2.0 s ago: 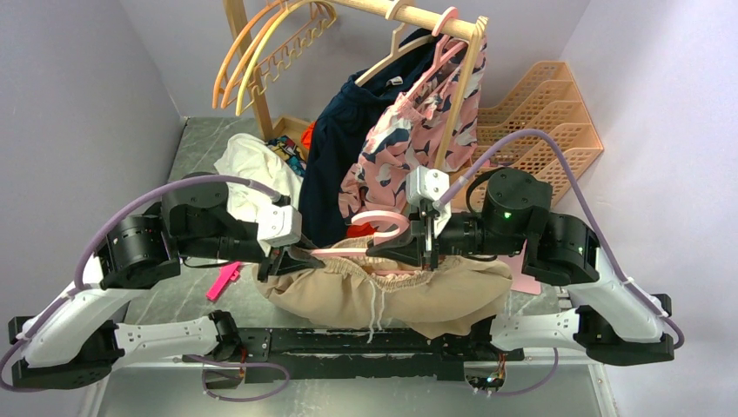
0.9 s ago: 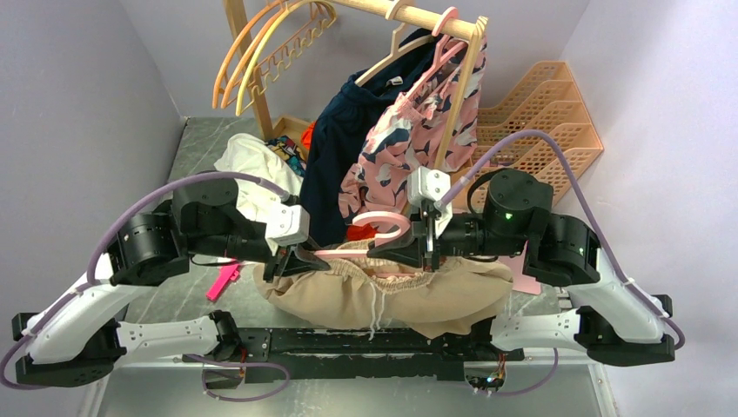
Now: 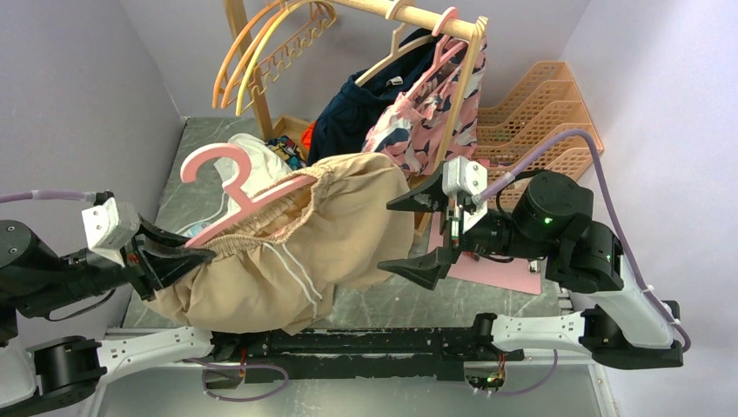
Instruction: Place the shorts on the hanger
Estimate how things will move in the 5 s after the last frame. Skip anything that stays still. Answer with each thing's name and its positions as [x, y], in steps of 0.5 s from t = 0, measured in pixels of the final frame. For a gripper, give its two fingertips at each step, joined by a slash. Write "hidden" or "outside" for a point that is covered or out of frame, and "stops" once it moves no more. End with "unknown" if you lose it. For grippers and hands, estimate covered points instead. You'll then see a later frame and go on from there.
beige drawstring shorts: [291, 243] [277, 241] [272, 243] [220, 195] [163, 168] [135, 151] [242, 158] [255, 177] [271, 189] [272, 179] [287, 156]
pink plastic hanger: [240, 200] [227, 188] [223, 190] [121, 165] hidden hidden [209, 97] [236, 102] [273, 92] [277, 75] [302, 62]
robot's left gripper: [216, 246]/[217, 250] [206, 241]/[208, 243] [203, 246]/[205, 248] [136, 233]/[138, 236] [59, 208]/[61, 210] [32, 182]/[35, 184] [203, 161]/[207, 163] [218, 161]/[222, 163] [255, 156]/[259, 158] [254, 130]/[258, 131] [285, 118]/[288, 119]
robot's right gripper: [379, 261]/[386, 205] [367, 244]/[383, 193] [325, 178]/[362, 148] [353, 147]/[394, 131] [355, 141]/[397, 129] [347, 146]/[389, 132] [369, 149]/[409, 136] [385, 153]/[425, 139] [382, 159]/[422, 144] [381, 163]/[421, 146] [395, 157]/[436, 142]

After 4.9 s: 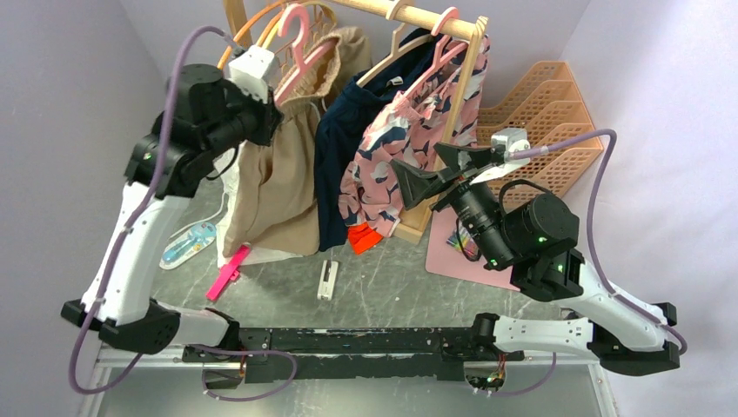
beige drawstring shorts: [286, 155] [291, 164] [297, 156] [307, 144] [315, 135] [320, 129] [323, 125] stops
pink plastic hanger: [299, 61] [323, 69] [339, 56] [346, 47] [353, 40] [356, 37] [357, 32] [353, 32] [350, 34] [348, 38] [348, 40]
robot's left gripper: [280, 114]/[284, 116] [303, 115]/[305, 116] [317, 100]/[320, 101] [325, 87]/[328, 88] [331, 78]/[334, 80] [335, 72]/[337, 74] [338, 63]/[340, 65] [338, 62]/[341, 64] [323, 74]/[326, 76] [328, 84]/[331, 86] [303, 86]/[326, 100]
robot's right gripper: [394, 158]/[435, 142] [410, 161]/[452, 146] [418, 163]/[459, 149] [421, 166]/[463, 152] [421, 167]/[463, 154] [415, 168]/[457, 154] [415, 168]/[457, 155] [414, 169]/[457, 156] [415, 170]/[458, 157] [411, 172]/[454, 159] [411, 174]/[454, 161]

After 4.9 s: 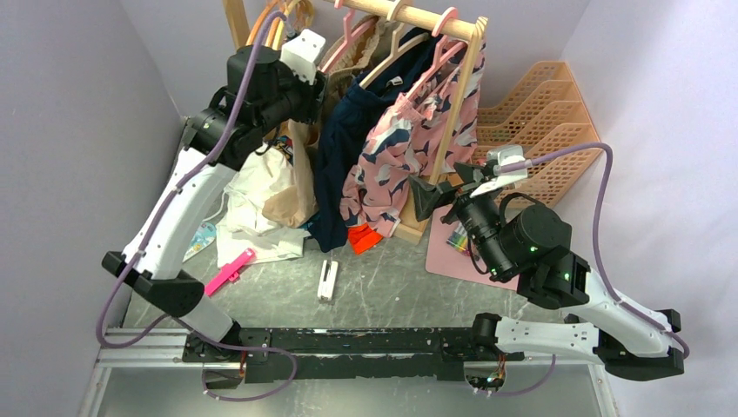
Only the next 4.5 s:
beige drawstring shorts: [318, 122] [317, 122] [316, 122] [316, 122] [312, 118] [317, 137] stops
robot's left gripper: [306, 87]/[327, 99] [285, 113]/[320, 134] [271, 163]/[305, 178] [287, 186]/[308, 193] [295, 154]/[296, 154] [296, 192]/[298, 193] [265, 184]/[299, 194] [273, 154]/[303, 168] [255, 146]/[292, 158] [225, 211]/[261, 203]
robot's right gripper: [411, 174]/[454, 161] [410, 177]/[453, 164] [415, 178]/[457, 167] [416, 181]/[458, 171] [415, 182]/[455, 171] [407, 184]/[448, 173] [403, 185]/[444, 173] [386, 188]/[428, 174] [388, 190]/[430, 177] [401, 197]/[444, 196]

